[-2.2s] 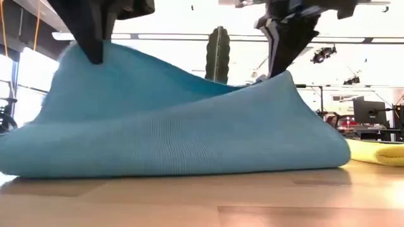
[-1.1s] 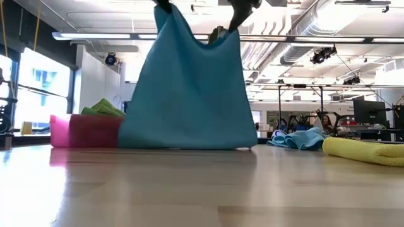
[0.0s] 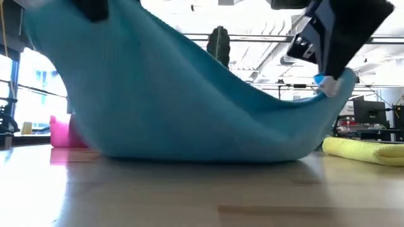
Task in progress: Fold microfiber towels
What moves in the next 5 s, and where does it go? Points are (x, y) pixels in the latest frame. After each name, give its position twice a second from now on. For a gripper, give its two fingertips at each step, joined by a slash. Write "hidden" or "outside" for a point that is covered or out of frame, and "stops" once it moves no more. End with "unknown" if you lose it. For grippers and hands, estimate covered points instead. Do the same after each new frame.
blue microfiber towel: (177, 107) (167, 113) (179, 139) (182, 142) (180, 147) (185, 150) (191, 152) (193, 155) (189, 157) stops
robot's left gripper: (100, 15)/(100, 15) (75, 18)/(75, 18) (122, 104)/(122, 104) (127, 115)/(127, 115) (123, 121)/(124, 123) (112, 119)/(115, 127) (104, 153)/(95, 160) (98, 168)/(87, 171) (101, 167)/(91, 170) (105, 163)/(96, 165) (111, 147)/(102, 147)
robot's right gripper: (328, 81)/(328, 81) (319, 77)/(319, 77) (250, 119)/(250, 119) (237, 122)/(237, 122) (237, 125)/(239, 123) (242, 129)/(243, 127) (276, 154)/(275, 150) (302, 123)/(301, 121) (316, 122)/(320, 123) (304, 119)/(316, 124) (300, 120)/(314, 125)

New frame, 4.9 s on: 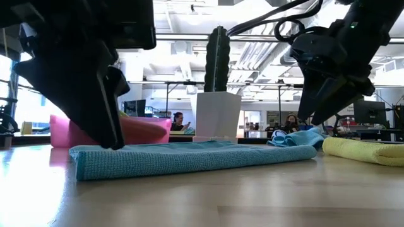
blue microfiber towel: (191, 157) (191, 157) (194, 157) (197, 157) (201, 158) (206, 156) (202, 150) (184, 150) (180, 156) (181, 160) (181, 160)
robot's left gripper: (115, 146)/(107, 145) (91, 148)/(77, 147) (93, 147)/(79, 146) (92, 147)/(79, 146) (83, 129)/(70, 126) (76, 56)/(59, 36) (55, 1)/outside outside outside (25, 7)/outside (32, 12)/outside
robot's right gripper: (300, 120)/(313, 125) (299, 120)/(314, 127) (299, 151)/(315, 154) (298, 159)/(306, 160) (310, 157)/(310, 157) (287, 126)/(288, 126) (236, 106)/(236, 106) (170, 111)/(171, 111) (185, 120)/(193, 134) (228, 167)/(211, 151) (214, 162)/(195, 140)

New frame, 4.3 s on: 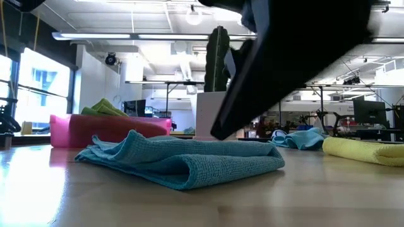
blue microfiber towel: (181, 160) (181, 160) (181, 160) (181, 161) (181, 162) (181, 159) (179, 150) (175, 132) (172, 113) (153, 98) (134, 83)
robot's left gripper: outside (27, 10)/outside (41, 15)/outside (41, 15)/outside (41, 15)/outside (40, 15)/outside outside outside (145, 64)/(132, 59) (148, 44)/(132, 41) outside
robot's right gripper: (227, 128)/(217, 137) (219, 172)/(199, 151) (203, 155)/(185, 133) (195, 162)/(179, 147) (212, 201)/(189, 181) (192, 185)/(192, 184) (167, 130)/(167, 130) (159, 68)/(159, 68) (162, 73)/(162, 73) (184, 67)/(184, 67) (154, 0)/(154, 0)

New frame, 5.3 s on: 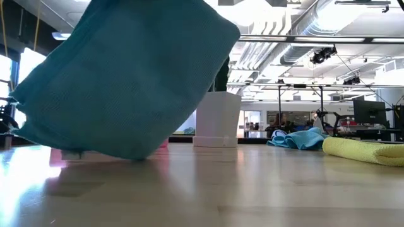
blue microfiber towel: (123, 74) (122, 71) (115, 67) (144, 68) (164, 73) (159, 83) (153, 93) (142, 105) (126, 114) (122, 111) (117, 113)
robot's left gripper: (159, 5)/outside (162, 11)/outside (156, 2)/(156, 1) (165, 11)/(165, 11) (169, 49)/(169, 49) (179, 54)/(180, 54) (160, 87)/(160, 87) (124, 90)/(124, 90) (96, 107)/(96, 108) (86, 108)/(93, 112) (106, 85)/(112, 94)

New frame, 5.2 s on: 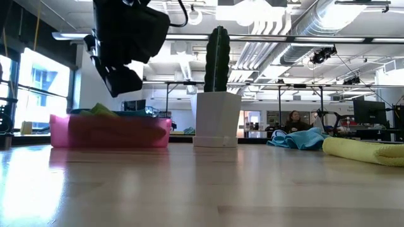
yellow microfiber towel: (376, 153) (376, 153) (373, 153) (363, 153) (360, 153) (347, 153) (290, 149) (290, 149) (291, 143) (292, 136) (287, 118)
robot's left gripper: (107, 85)/(112, 94) (121, 86)/(119, 89) outside outside outside outside outside outside outside outside outside
robot's right gripper: outside (382, 66)/(374, 67) (390, 154)/(379, 152) (257, 90)/(254, 94) outside/(401, 131) (376, 161)/(368, 163) (289, 128)/(283, 134) (302, 132)/(293, 135) (293, 158)/(290, 157) (288, 116)/(288, 116) outside

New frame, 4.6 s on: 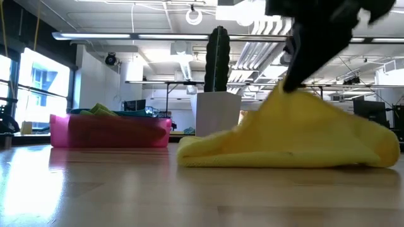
yellow microfiber towel: (292, 135) (286, 114) (280, 93) (287, 85) (303, 98) (303, 104) (287, 110) (278, 113) (265, 107) (234, 90) (203, 73)
robot's left gripper: outside outside outside outside outside outside (249, 14)/outside (251, 82)/(277, 67) (261, 119)/(273, 114) (187, 63)/(187, 63) outside
robot's right gripper: (287, 95)/(287, 95) outside outside outside outside outside outside outside outside outside outside

